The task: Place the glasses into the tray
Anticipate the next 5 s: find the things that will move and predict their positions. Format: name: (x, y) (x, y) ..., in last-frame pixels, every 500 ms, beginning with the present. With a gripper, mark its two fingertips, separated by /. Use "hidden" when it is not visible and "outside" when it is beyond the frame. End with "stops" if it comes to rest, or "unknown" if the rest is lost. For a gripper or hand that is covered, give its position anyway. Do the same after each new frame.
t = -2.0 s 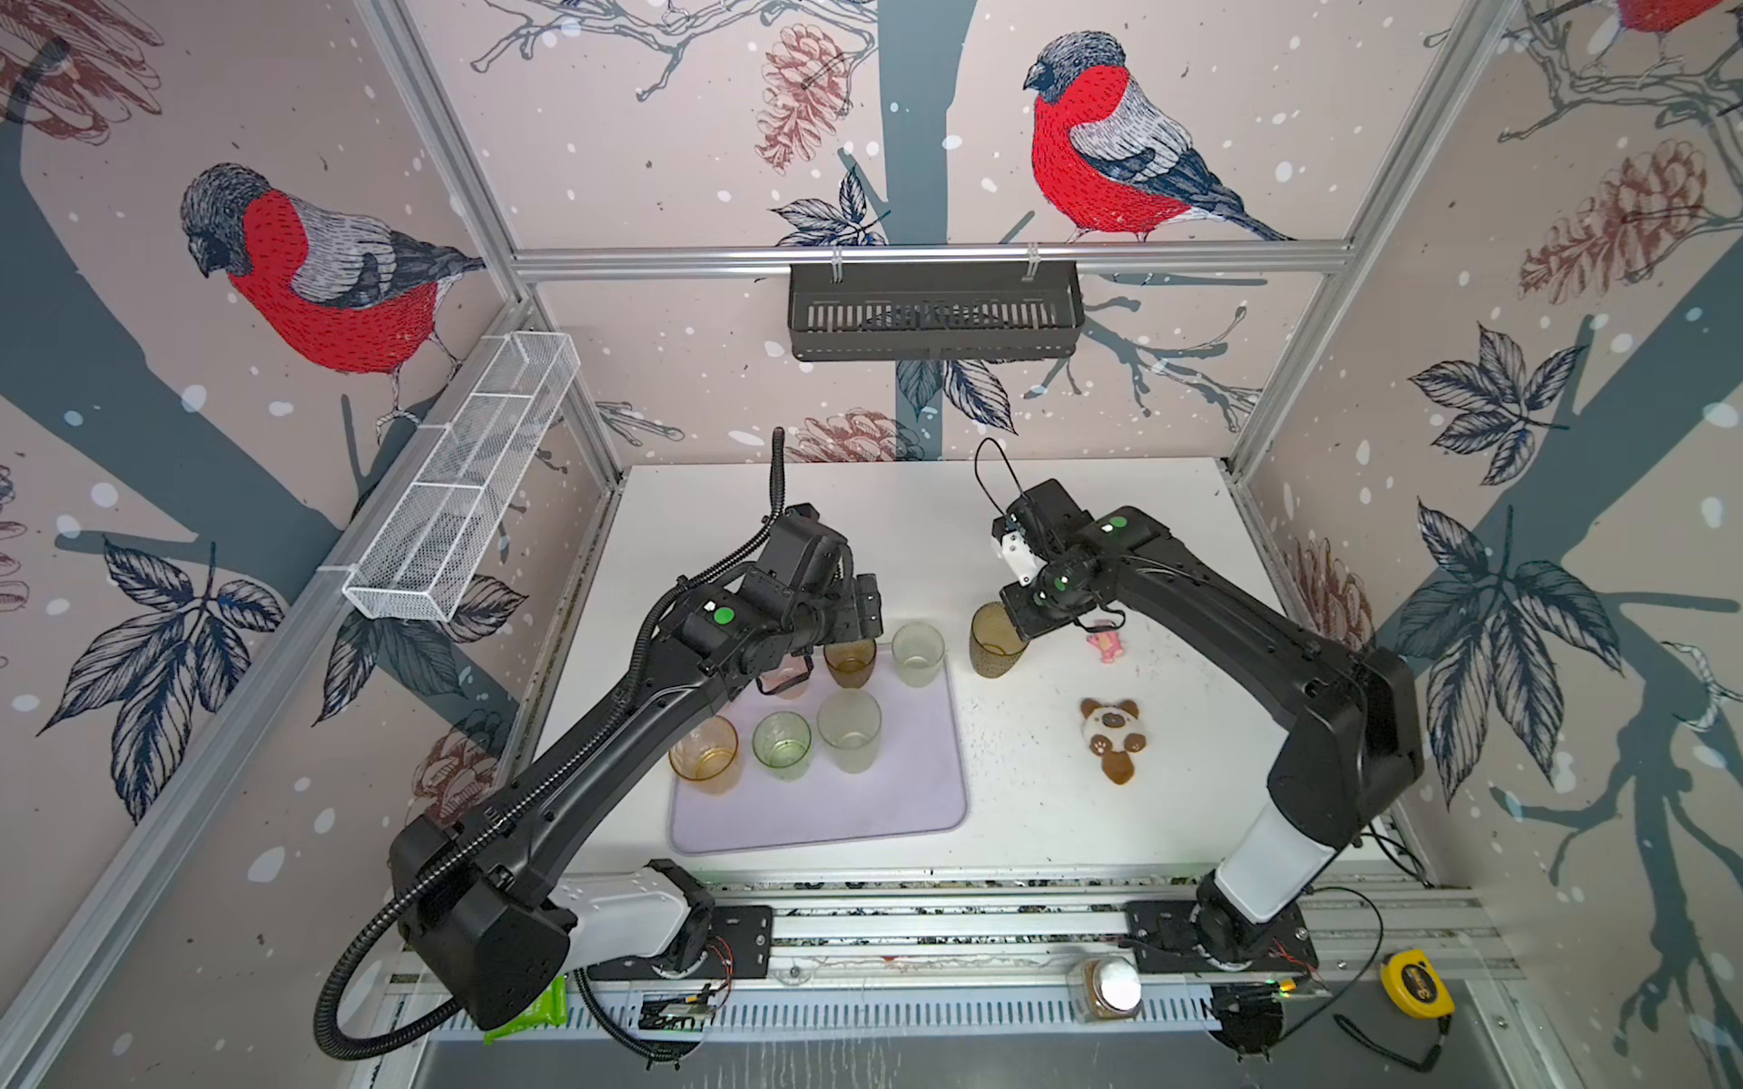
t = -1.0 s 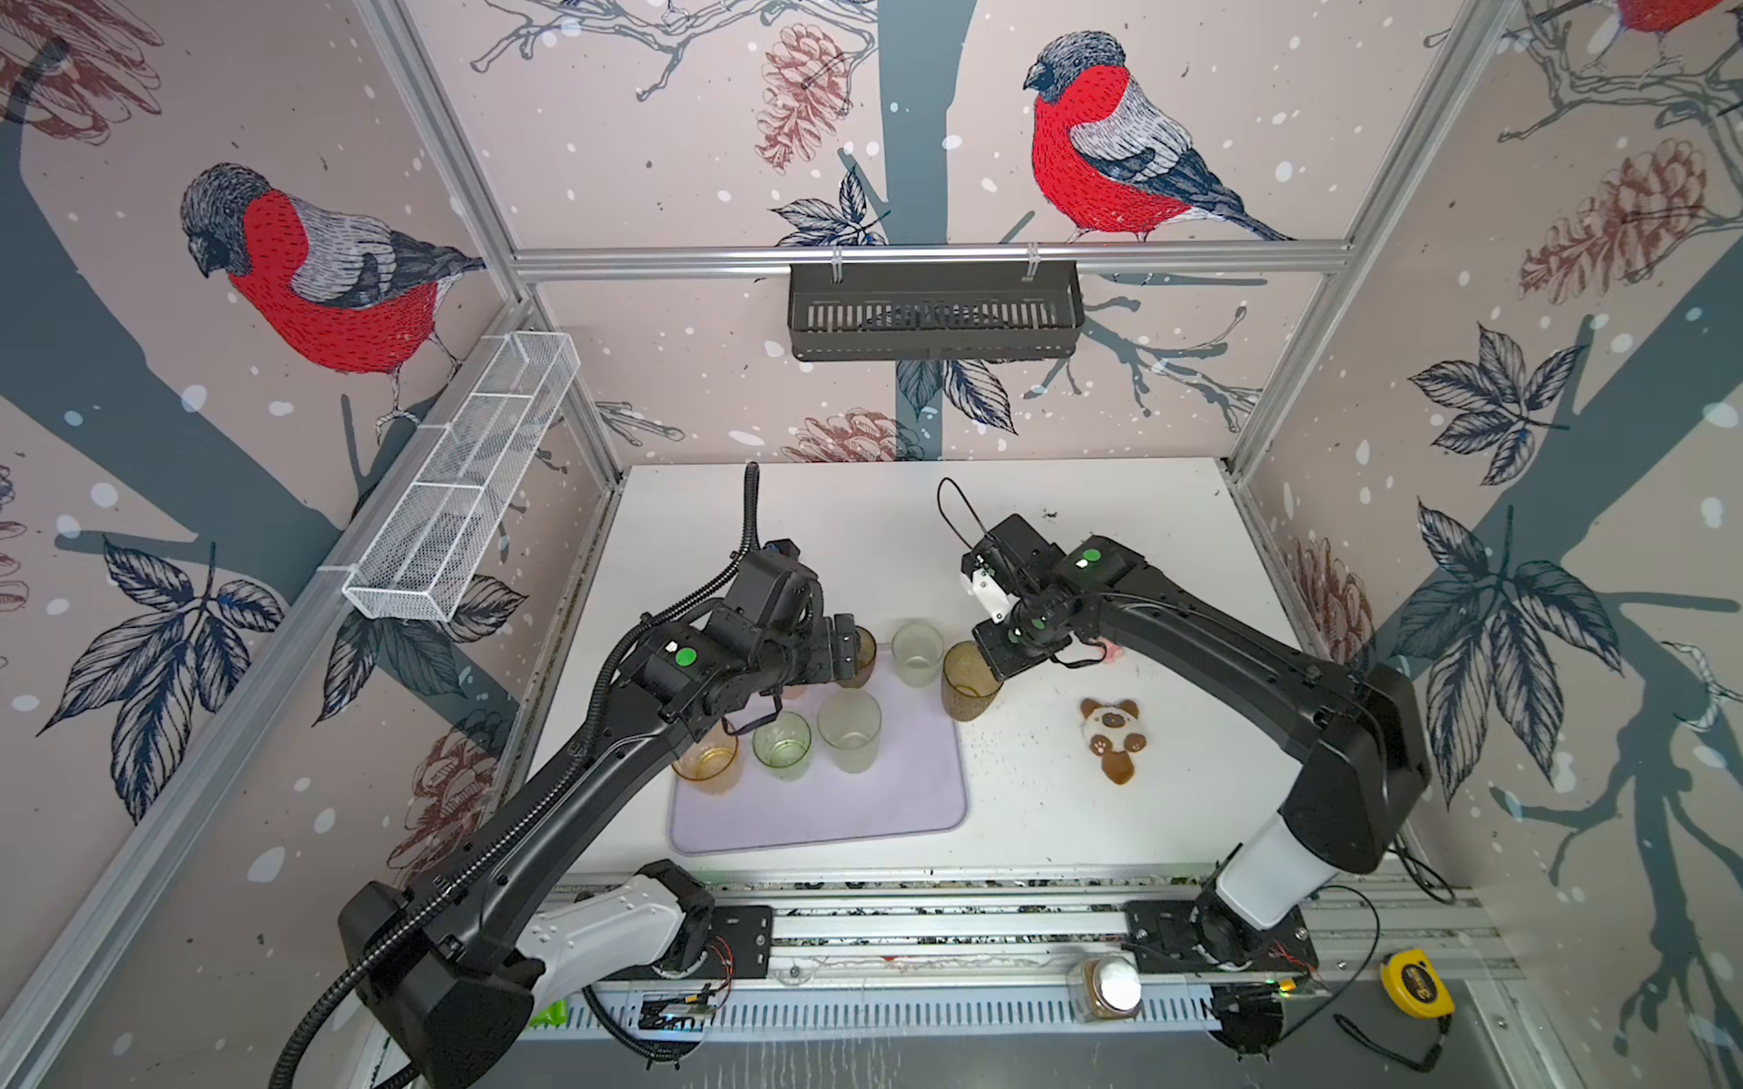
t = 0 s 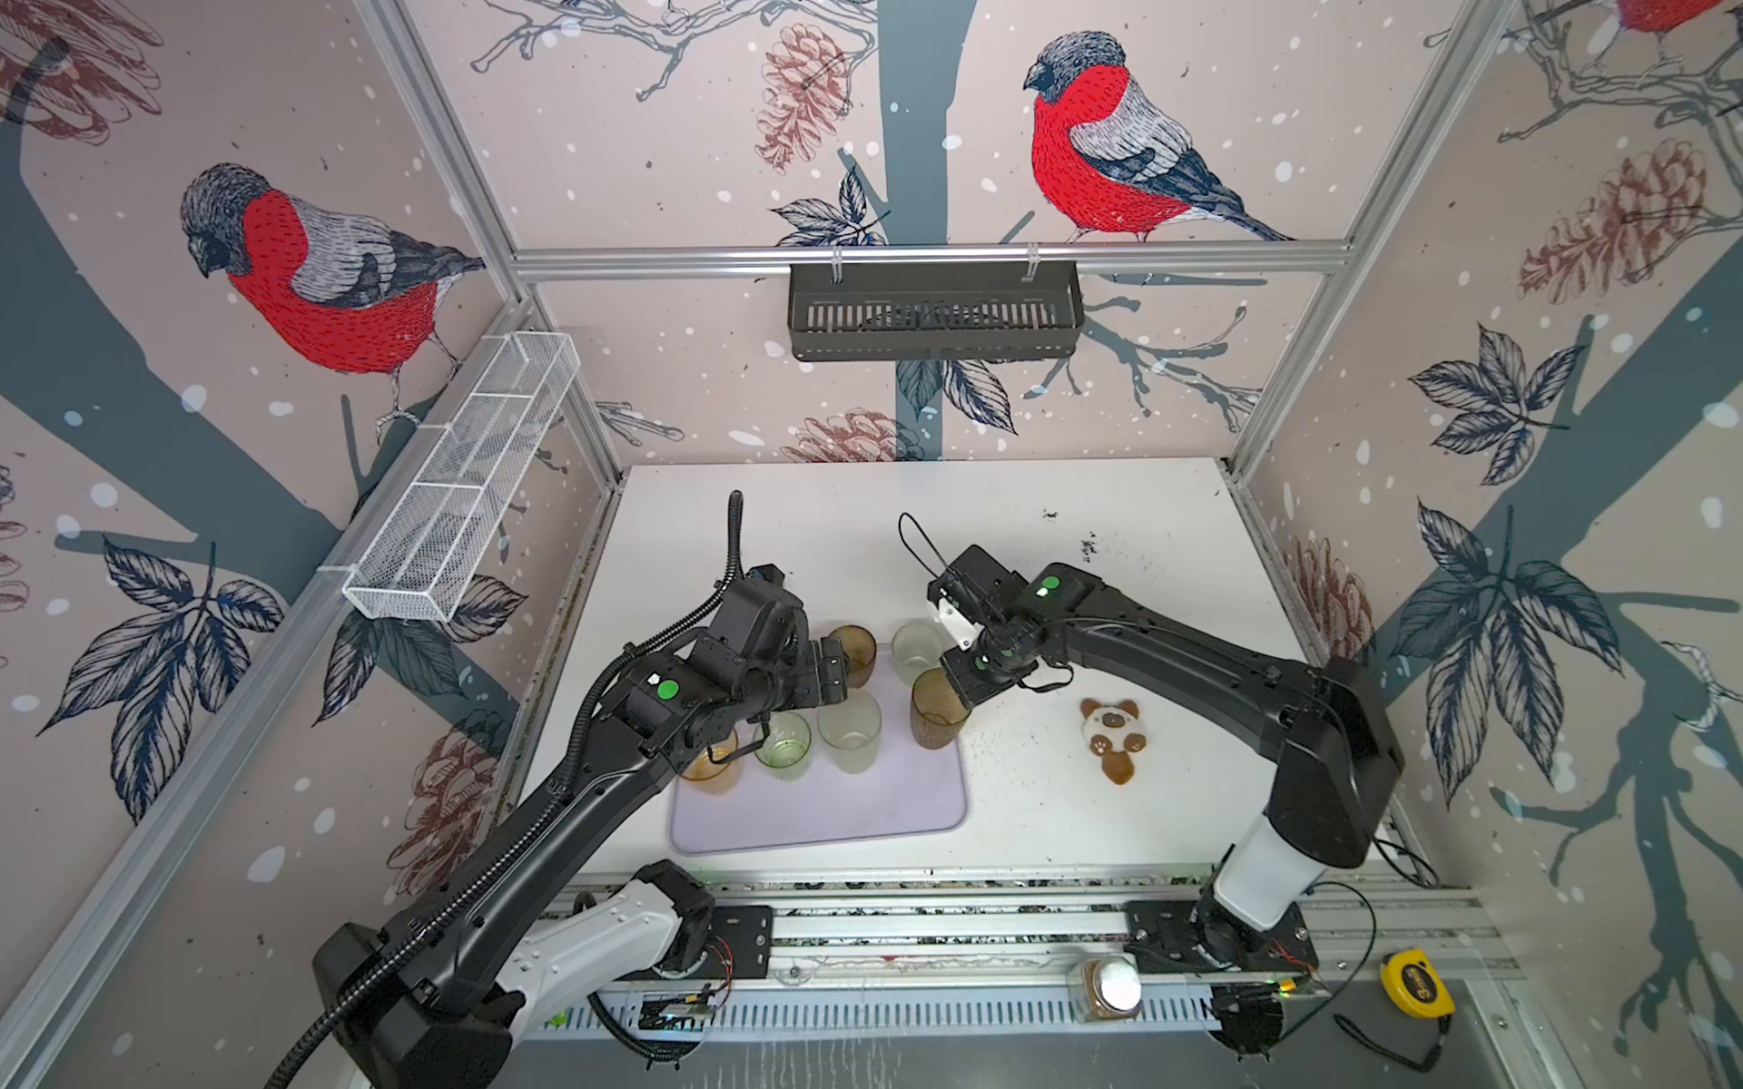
robot's right gripper: (957, 685)/(959, 685) (953, 697)/(954, 696) (951, 701)/(952, 700) (949, 703)/(951, 702) (947, 703)/(949, 703) (945, 704)/(948, 703) (944, 706)/(948, 704) (941, 708)/(947, 705) (928, 704)/(950, 693) (935, 669)/(972, 653) (1006, 645)/(1040, 643)

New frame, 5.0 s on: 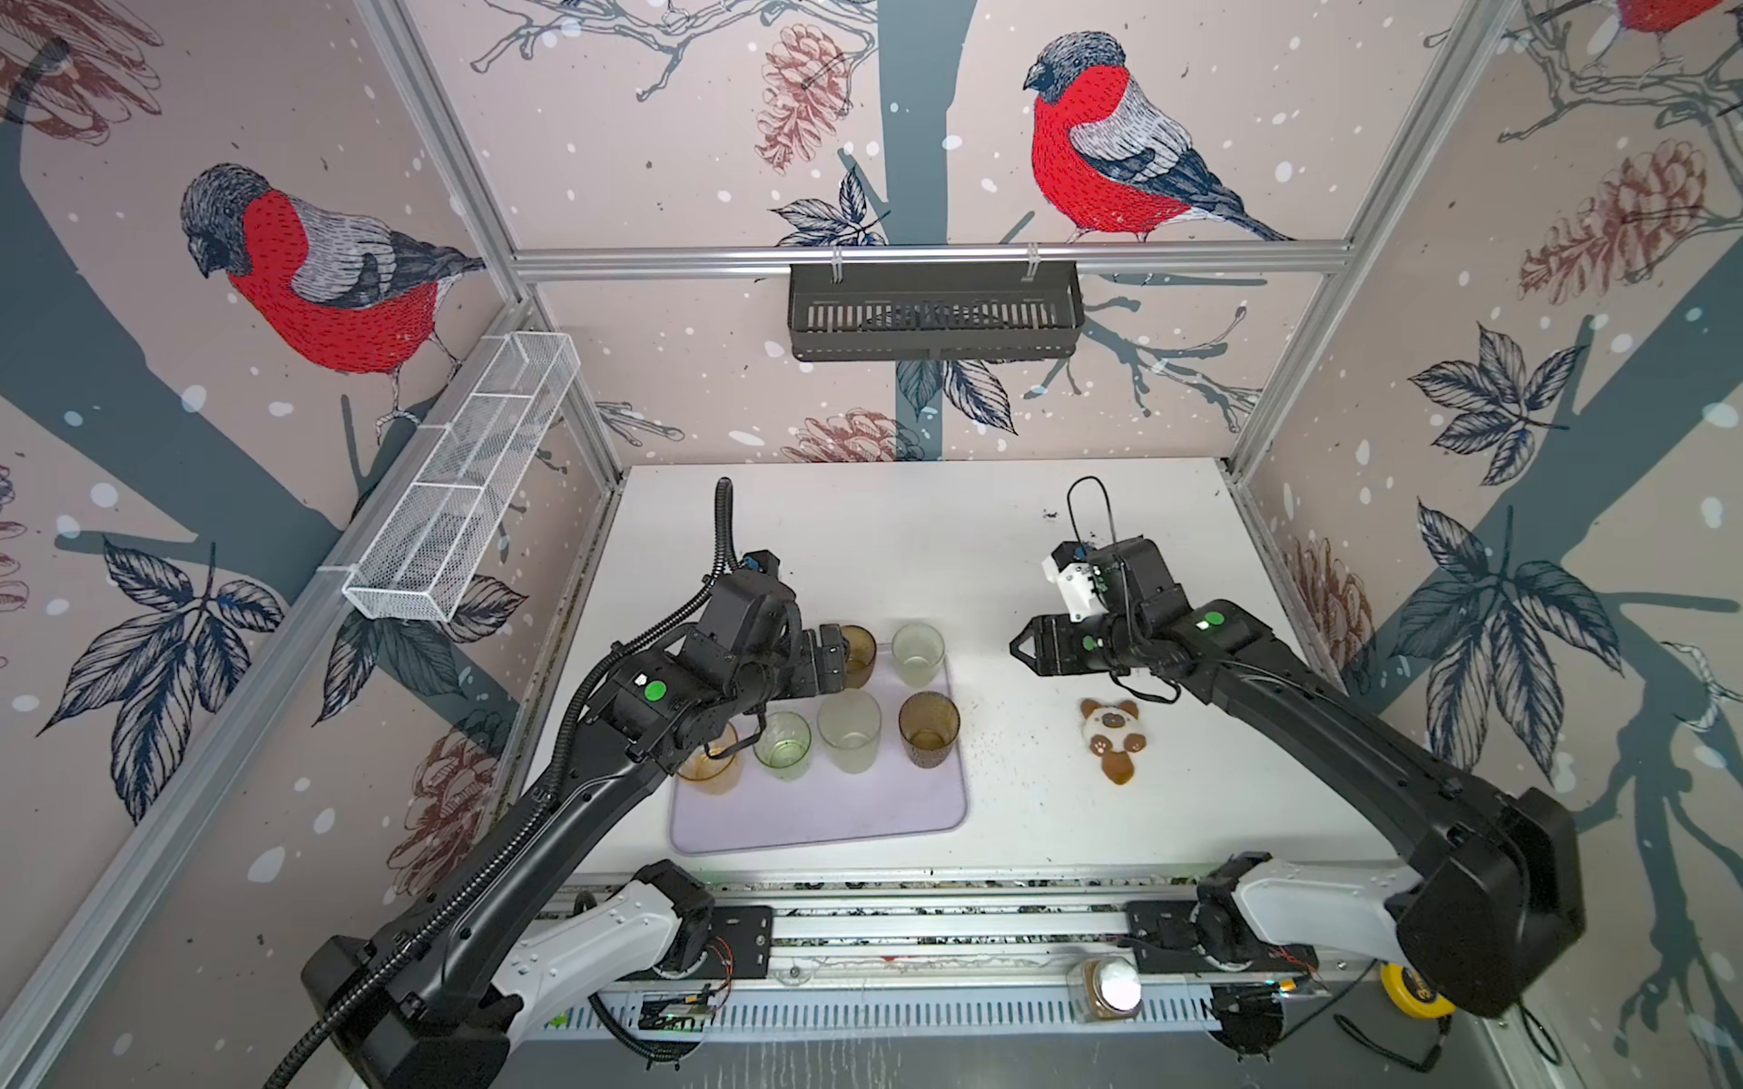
tall brown glass: (929, 727) (929, 727) (929, 727) (929, 727) (929, 727) (929, 727) (930, 726) (943, 723) (970, 724) (1000, 729) (1019, 735)
lilac tray: (820, 743) (820, 743) (820, 743) (820, 743) (820, 743) (820, 743) (821, 743) (835, 745) (860, 745) (888, 742) (904, 738)
orange glass: (705, 754) (705, 754) (705, 754) (705, 754) (705, 754) (705, 754) (707, 755) (722, 763) (748, 760) (777, 752) (795, 746)
green glass: (782, 743) (782, 743) (782, 743) (782, 743) (782, 743) (782, 743) (784, 744) (798, 747) (824, 746) (852, 743) (869, 741)
tall pale green glass: (850, 727) (850, 727) (850, 727) (850, 727) (850, 727) (850, 727) (852, 727) (867, 729) (892, 730) (921, 730) (940, 730)
short brown glass: (850, 656) (850, 656) (850, 656) (850, 656) (850, 656) (850, 656) (851, 656) (860, 656) (884, 656) (914, 656) (937, 656)
short pale green glass: (918, 651) (918, 651) (918, 651) (918, 651) (918, 651) (918, 651) (919, 650) (928, 649) (952, 649) (982, 652) (1002, 656)
peach pink glass: hidden (784, 667) (784, 667) (784, 667) (784, 667) (784, 667) (786, 668) (795, 671) (819, 670) (848, 666) (869, 662)
robot's right gripper: (1009, 646)/(1043, 644) (993, 672)/(1018, 672) (970, 696)/(990, 696) (957, 702)/(970, 702) (950, 702)/(961, 702) (948, 701)/(955, 702) (949, 701)/(952, 702) (958, 697)/(960, 697) (985, 695)/(987, 695) (1015, 700)/(1017, 700) (1032, 705)/(1036, 707)

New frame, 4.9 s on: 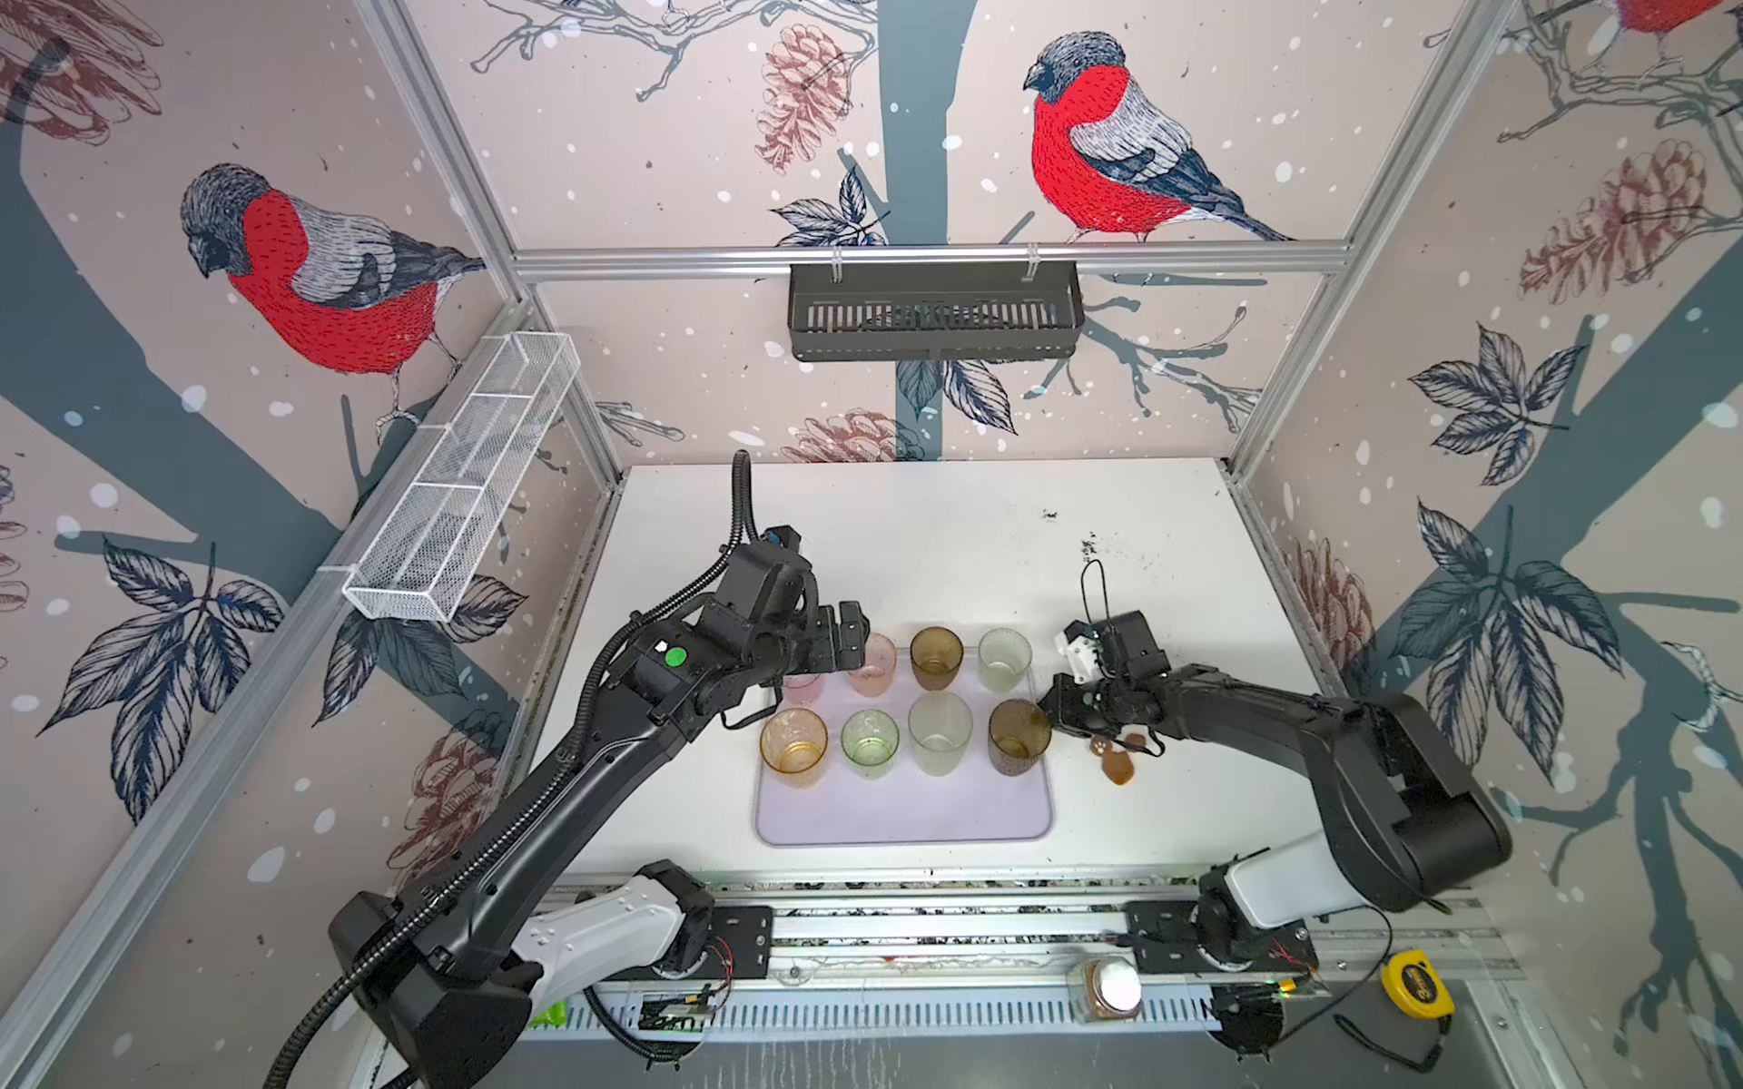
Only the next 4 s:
robot's left gripper: (795, 632)/(866, 626) (797, 628)/(868, 622) (804, 617)/(874, 610) (728, 599)/(794, 578) (651, 648)/(718, 621) (640, 645)/(707, 622) (658, 627)/(725, 612) stops
robot's right gripper: (1032, 708)/(1035, 708) (1028, 680)/(1041, 685) (1080, 639)/(1099, 645) (1147, 576)/(1202, 594) (1250, 590)/(1315, 628) (1234, 618)/(1301, 650) (1183, 603)/(1251, 617) (1168, 607)/(1233, 620) (1163, 597)/(1230, 611)

